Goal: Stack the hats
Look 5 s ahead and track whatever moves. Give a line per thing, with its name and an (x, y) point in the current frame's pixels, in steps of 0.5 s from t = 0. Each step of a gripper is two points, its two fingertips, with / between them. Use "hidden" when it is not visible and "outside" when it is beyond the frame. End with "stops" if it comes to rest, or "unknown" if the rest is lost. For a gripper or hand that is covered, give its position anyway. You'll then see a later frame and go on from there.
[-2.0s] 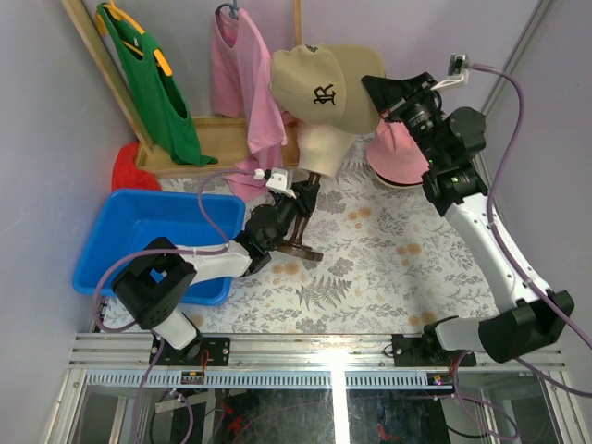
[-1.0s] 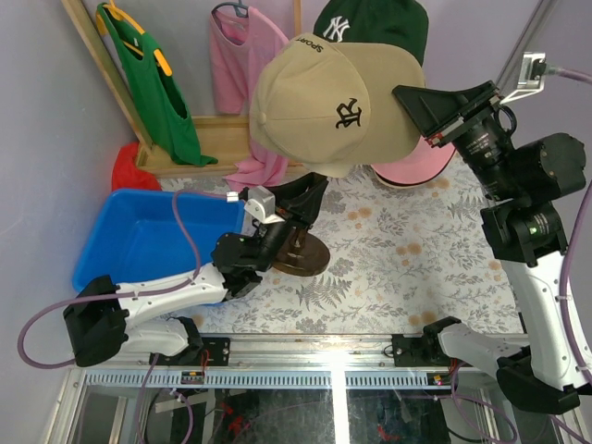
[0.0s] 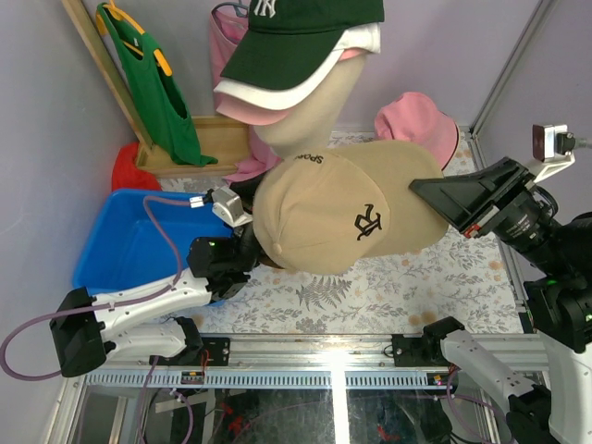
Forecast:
tan baseball cap: (348, 206) (353, 212) (362, 199) (332, 148) (305, 108) (291, 97) (287, 113) (289, 137) (290, 148) (290, 153) (289, 157)
mannequin head stand with stacked caps: (298, 97) (285, 95) (261, 97) (266, 100) (286, 113) (310, 127) (310, 145) (301, 167) (300, 179) (291, 186) (286, 193)
left gripper: (274, 168)/(289, 176) (269, 163)/(285, 170) (262, 156)/(280, 160) (264, 158)/(283, 164) (276, 172)/(293, 178) (292, 191)/(307, 197) (295, 202)/(310, 209) (293, 218)/(306, 224) (292, 228)/(304, 234) (287, 239)/(299, 245) (285, 246)/(297, 252)
right gripper: (410, 183)/(410, 188) (405, 192)/(405, 196) (398, 177)/(398, 180) (363, 127)/(364, 131) (341, 88)/(341, 92) (344, 93)/(344, 97) (339, 108)/(339, 112) (334, 120)/(334, 124) (331, 129)/(331, 132) (328, 130)/(328, 134) (326, 134)/(327, 138)

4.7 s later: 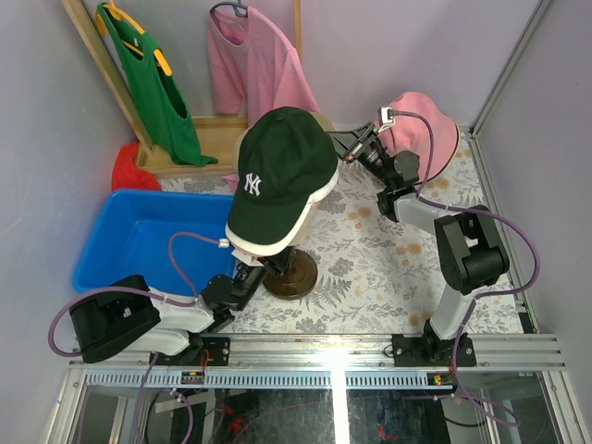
tan baseball cap: (290, 155) (289, 158) (287, 162) (300, 158) (312, 155) (325, 157) (341, 162) (342, 168) (357, 183) (381, 199) (436, 198)
mannequin head stand with stacked caps: (284, 191) (288, 195) (303, 195) (319, 183) (319, 183) (319, 183) (324, 184) stops
left gripper: (283, 244)/(296, 251) (287, 247)/(299, 253) (298, 249)/(309, 257) (302, 241)/(313, 251) (298, 241)/(311, 256) (297, 244)/(305, 262) (293, 242)/(303, 252) (293, 242)/(303, 252) (291, 242)/(302, 252) (287, 245)/(300, 251) (297, 263)/(312, 268)
right gripper: (326, 131)/(327, 135) (327, 136)/(327, 140) (329, 141)/(329, 144) (344, 139)/(344, 142) (356, 138)/(356, 142) (365, 143)/(365, 147) (373, 148)/(373, 152) (376, 157)/(376, 160) (385, 171)/(385, 175) (404, 189)/(404, 192) (465, 193)/(467, 197)

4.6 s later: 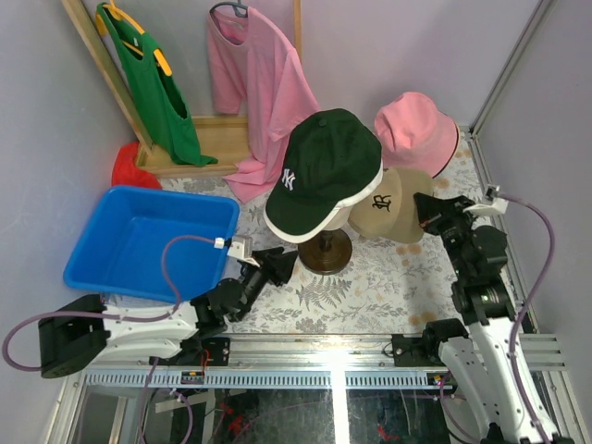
tan baseball cap: (390, 203) (452, 196) (487, 144) (478, 77) (440, 48) (413, 28) (405, 30) (385, 36) (371, 44) (317, 33) (299, 46)
left gripper: (284, 248)/(298, 252) (302, 269)/(317, 274) (322, 264)/(340, 273) (341, 224)/(361, 234) (354, 163)/(372, 168) (361, 110)/(379, 112) (374, 93)/(393, 101) (389, 84)/(403, 92) (391, 84)/(398, 88) (335, 68)/(340, 72) (303, 83)/(307, 87)
right gripper: (413, 194)/(414, 198) (484, 193)/(486, 197) (535, 150)/(538, 154) (544, 87)/(548, 90) (516, 50)/(521, 53) (497, 26)/(501, 28) (490, 27)/(495, 29) (468, 35)/(472, 37) (451, 46)/(455, 47) (444, 68)/(446, 74) (445, 62)/(446, 69)

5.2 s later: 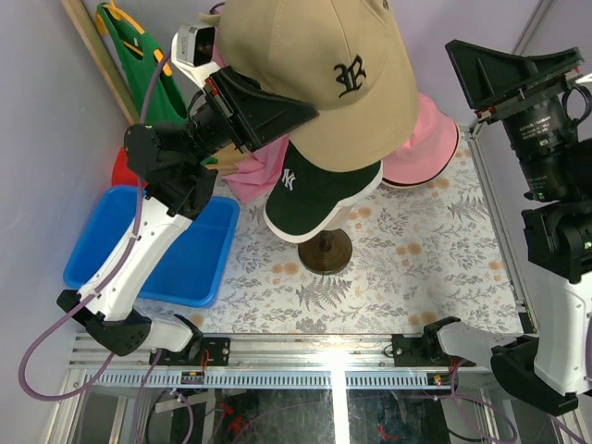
tan baseball cap: (322, 69) (328, 126) (315, 158) (317, 169) (328, 163) (323, 157) (309, 144) (311, 135) (313, 131) (315, 136) (318, 141)
left gripper: (315, 109)/(319, 113) (303, 170)/(306, 175) (280, 201)/(282, 206) (276, 210)/(278, 215) (287, 204)/(289, 208) (282, 198)/(284, 203) (266, 181)/(268, 186) (260, 163)/(263, 171) (253, 148)/(258, 161) (255, 140)/(258, 155) (256, 133)/(258, 149)
right gripper: (446, 44)/(450, 49) (412, 49)/(411, 56) (397, 58)/(381, 73) (387, 65)/(368, 82) (374, 71)/(368, 83) (360, 72)/(362, 76) (356, 66)/(358, 70) (360, 56)/(362, 60) (364, 61)/(366, 64) (363, 73)/(365, 76) (363, 84)/(364, 87)

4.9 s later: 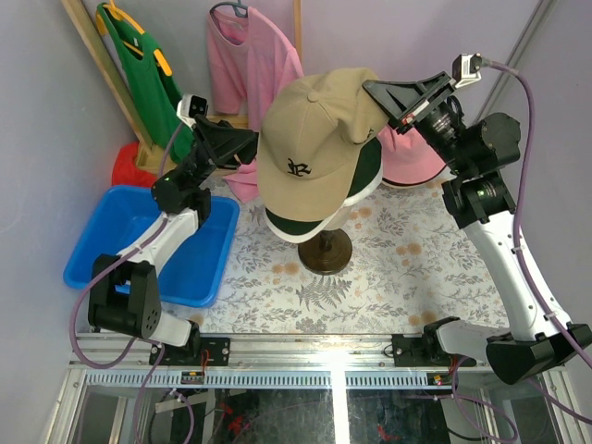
tan baseball cap: (317, 141) (324, 144) (324, 147) (325, 151) (329, 152) (328, 153) (326, 156) (322, 160) (327, 164) (331, 170) (328, 174)
left gripper: (257, 133)/(258, 150) (246, 132)/(259, 141) (246, 149)/(254, 158) (269, 198)/(271, 202) (289, 204)/(292, 208) (283, 202)/(285, 205) (274, 200)/(277, 203) (264, 199)/(267, 203) (268, 200)/(271, 204) (271, 205)/(274, 208) (265, 206)/(268, 211)
right gripper: (363, 83)/(364, 87) (366, 86)/(367, 90) (364, 91)/(365, 94) (366, 95)/(367, 98) (367, 98)/(368, 102) (372, 107)/(373, 111) (375, 116)/(376, 120) (374, 124)/(375, 128) (379, 130)/(380, 134) (382, 140)/(383, 144) (382, 147)/(382, 151)

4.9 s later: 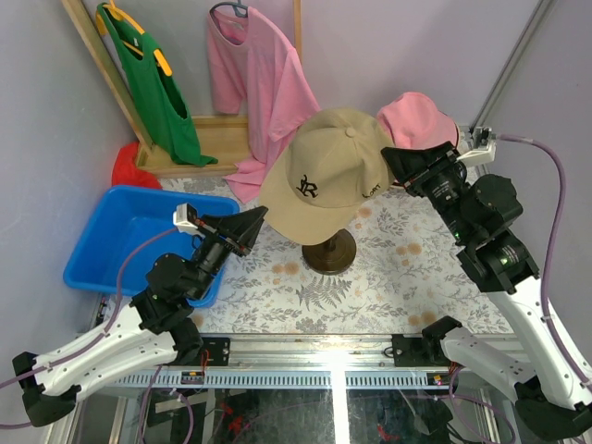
left gripper: (265, 206)/(268, 210) (265, 206)/(268, 214) (264, 206)/(268, 218) (263, 205)/(267, 220) (264, 204)/(267, 218) (268, 191)/(267, 206) (268, 182)/(267, 196) (262, 180)/(262, 188) (255, 177)/(257, 183) (248, 173)/(253, 183) (240, 170)/(248, 184)
right gripper: (381, 149)/(381, 154) (385, 131)/(386, 138) (388, 114)/(392, 122) (376, 100)/(380, 109) (376, 95)/(378, 101) (362, 113)/(364, 117) (369, 117)/(370, 121) (371, 120)/(373, 123) (370, 113)/(371, 117) (374, 108)/(375, 111) (376, 105)/(377, 107)

